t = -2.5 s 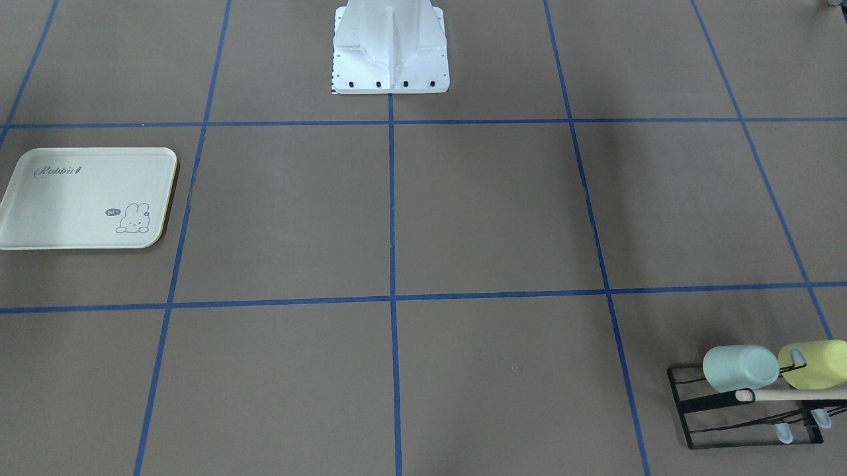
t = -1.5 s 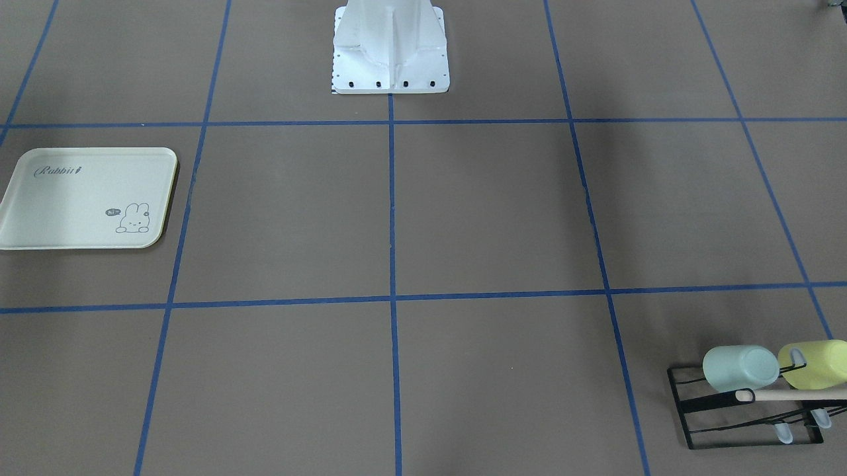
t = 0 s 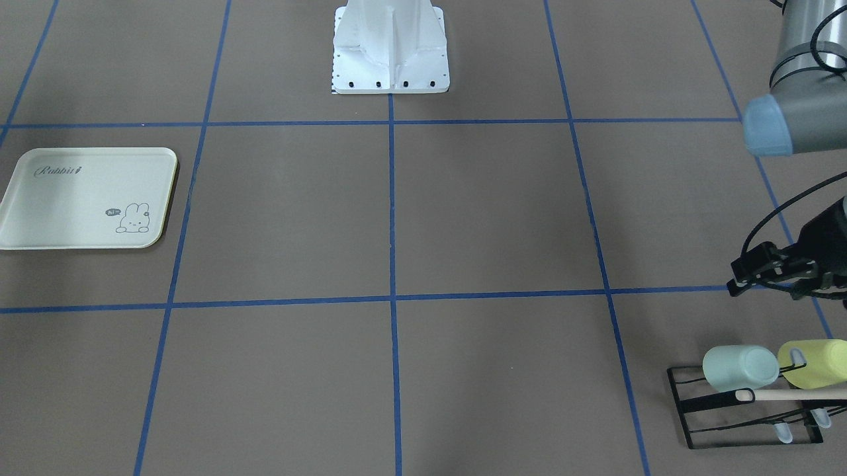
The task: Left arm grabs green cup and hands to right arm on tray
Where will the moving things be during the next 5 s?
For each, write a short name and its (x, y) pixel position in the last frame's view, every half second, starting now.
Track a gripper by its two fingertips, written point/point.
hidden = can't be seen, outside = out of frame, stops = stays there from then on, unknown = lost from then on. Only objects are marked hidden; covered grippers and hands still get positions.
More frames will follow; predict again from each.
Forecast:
pale green cup: (740, 368) (740, 368) (740, 368) (740, 368) (740, 368) (744, 368) (756, 371) (767, 373) (745, 342) (703, 292) (637, 241)
robot's left gripper: (791, 295)/(733, 290) (777, 327)/(718, 323) (777, 340)/(720, 340) (780, 353)/(721, 353) (783, 355)/(724, 356) (774, 357)/(718, 358) (766, 361)/(716, 361) (781, 367)/(738, 367) (807, 333)/(762, 335) (795, 272)/(749, 276) (657, 223)/(621, 233)

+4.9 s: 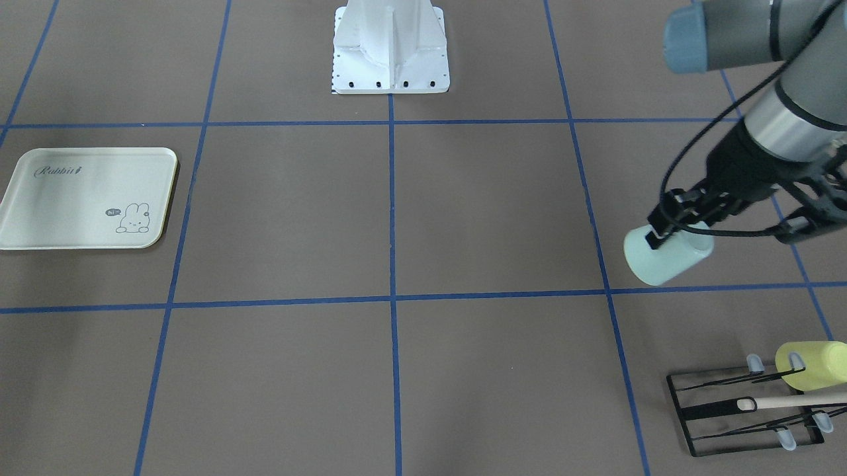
pale green cup: (668, 251) (496, 194) (417, 163) (348, 135) (386, 103) (397, 78) (394, 56) (393, 49) (390, 46) (383, 41) (371, 35)
robot's left gripper: (693, 234)/(656, 243) (513, 173)/(483, 186) (413, 139)/(389, 150) (365, 118)/(352, 123) (400, 89)/(403, 86) (399, 64)/(405, 61) (398, 47)/(408, 44) (398, 45)/(409, 43) (398, 44)/(408, 44) (389, 35)/(399, 37) (371, 26)/(381, 28)
robot's right gripper: outside (34, 205)/outside (117, 190)/(76, 225) (200, 163)/(166, 195) (269, 136)/(236, 167) (311, 101)/(280, 131) (329, 65)/(305, 101) (343, 44)/(323, 82) (347, 44)/(328, 82) (347, 47)/(330, 84) (351, 38)/(335, 75)

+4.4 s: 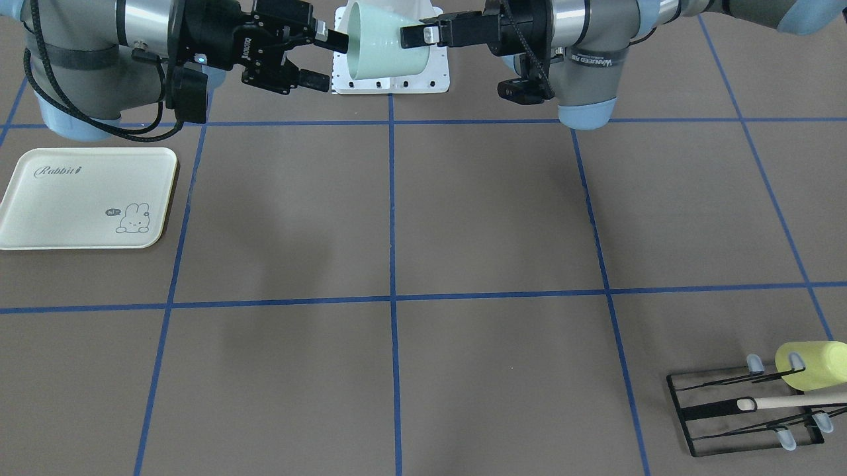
pale green cup: (386, 42) (375, 37) (363, 32) (357, 25) (344, 29) (275, 88) (207, 147) (143, 197) (101, 200) (79, 187) (74, 182)
robot's left gripper: (391, 37)/(401, 38) (378, 30)/(388, 33) (362, 22)/(372, 25) (365, 21)/(376, 24) (390, 15)/(409, 17) (406, 44)/(421, 37) (415, 106)/(414, 95) (451, 148)/(427, 150) (477, 154)/(445, 160) stops
robot's right gripper: (347, 47)/(329, 84) (349, 42)/(332, 78) (360, 27)/(345, 62) (360, 26)/(357, 35) (355, 31)/(354, 33) (308, 67)/(307, 69) (218, 155)/(217, 156) (140, 207)/(138, 207) (96, 201)/(95, 201) (63, 187)/(61, 187) (74, 181)/(72, 181)

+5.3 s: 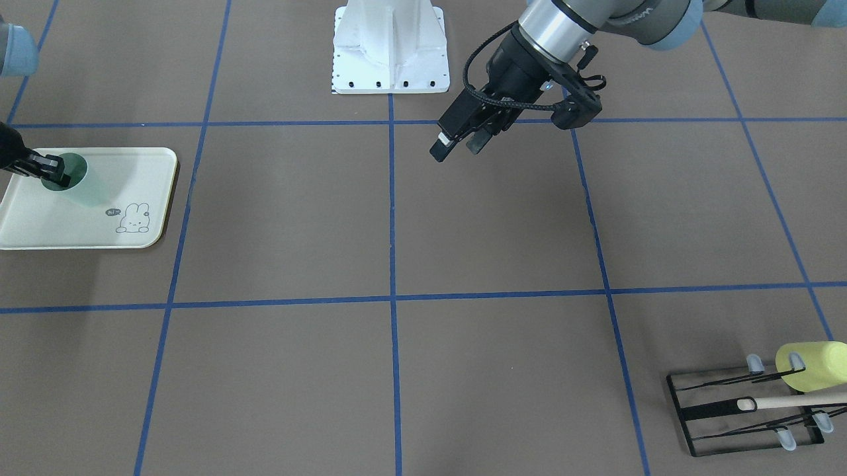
robot's left gripper: (471, 151)/(437, 156) (467, 150)/(434, 156) (481, 157)/(444, 162) (546, 149)/(500, 155) (686, 139)/(631, 139) (841, 148)/(781, 141) outside/(840, 151) outside/(839, 152) outside/(834, 153) outside/(837, 154) outside/(839, 154)
robot's right gripper: (66, 182)/(64, 182) (56, 187)/(53, 186) (55, 190)/(34, 187) (4, 195)/outside outside outside outside outside outside stops

